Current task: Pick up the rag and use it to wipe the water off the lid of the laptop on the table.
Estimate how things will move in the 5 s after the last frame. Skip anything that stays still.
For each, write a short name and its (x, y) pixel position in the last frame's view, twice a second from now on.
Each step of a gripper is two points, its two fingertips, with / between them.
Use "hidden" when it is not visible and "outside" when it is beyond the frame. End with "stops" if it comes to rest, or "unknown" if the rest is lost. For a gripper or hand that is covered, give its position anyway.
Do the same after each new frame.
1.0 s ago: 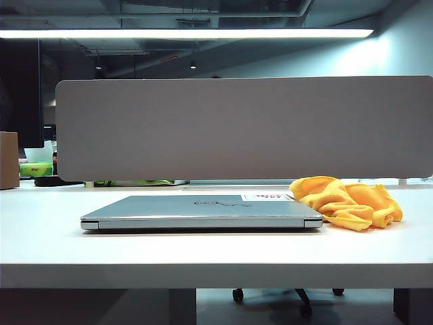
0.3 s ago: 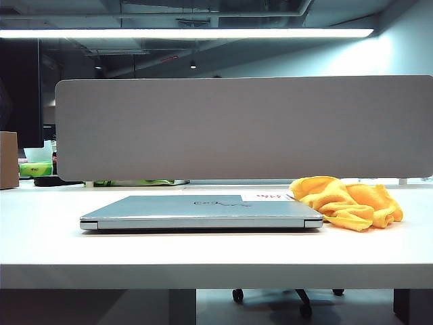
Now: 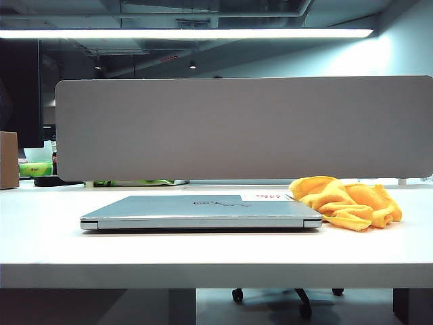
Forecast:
yellow rag: (347, 202) (347, 202) (347, 203) (348, 187) (348, 159) (230, 121) (239, 183) (235, 186) (292, 187) (341, 193) (348, 201)
robot's left gripper: outside (18, 39)/(18, 39) (18, 34)/(18, 34) (19, 34)/(19, 34) (18, 34)/(18, 34) (18, 35)/(18, 35) (18, 35)/(18, 35) (16, 37)/(16, 37) (11, 40)/(11, 40) (8, 42)/(8, 42) (4, 43)/(4, 43)
robot's right gripper: outside (383, 88)/outside (328, 181)/(373, 184) (346, 200)/(353, 200) (327, 121)/(330, 121) (250, 92)/(252, 92) (219, 202)/(221, 202) (242, 208)/(244, 207) (312, 197)/(314, 196) (358, 131)/(378, 123) (387, 52)/(390, 51)

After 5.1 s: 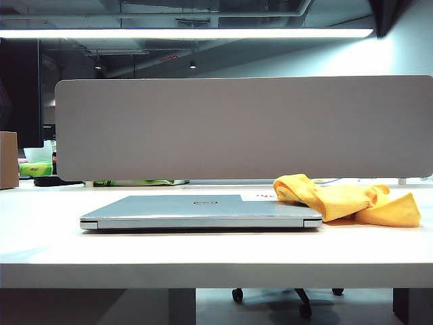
robot's left gripper: (4, 43)/(4, 43) (3, 43)/(3, 43) outside outside outside outside outside outside stops
robot's right gripper: (386, 41)/(388, 40) outside outside outside outside outside outside (424, 12)/(425, 13) outside outside outside

